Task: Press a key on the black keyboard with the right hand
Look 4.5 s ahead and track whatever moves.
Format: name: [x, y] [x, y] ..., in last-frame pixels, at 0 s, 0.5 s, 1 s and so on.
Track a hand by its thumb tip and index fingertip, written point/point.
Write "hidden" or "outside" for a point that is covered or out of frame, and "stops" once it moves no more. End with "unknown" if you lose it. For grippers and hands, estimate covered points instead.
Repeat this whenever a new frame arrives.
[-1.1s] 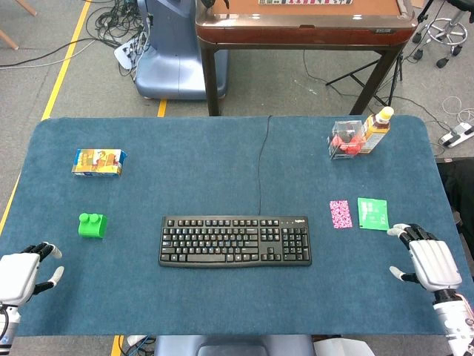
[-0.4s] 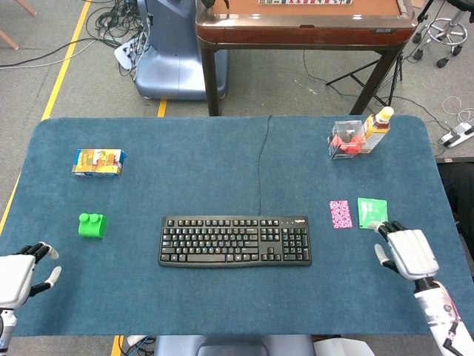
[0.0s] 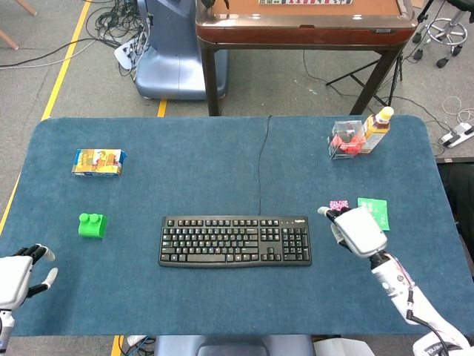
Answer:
left robot hand: [56, 269]/[53, 259] [53, 273]/[50, 263] [52, 274]/[49, 264] [50, 274]/[47, 264] [50, 274]/[47, 265] [50, 274]/[47, 266] [50, 275]/[47, 266] [50, 275]/[47, 266] [53, 275]/[50, 266] [62, 276]/[59, 266]
right robot hand: [333, 226]/[319, 211] [291, 232]/[276, 217] [264, 247]/[250, 237] [257, 257]/[244, 251] [252, 261]/[240, 256] [248, 262]/[237, 257] [247, 262]/[235, 257] [248, 260]/[237, 255] [286, 248]/[275, 240] [347, 251]/[337, 238]

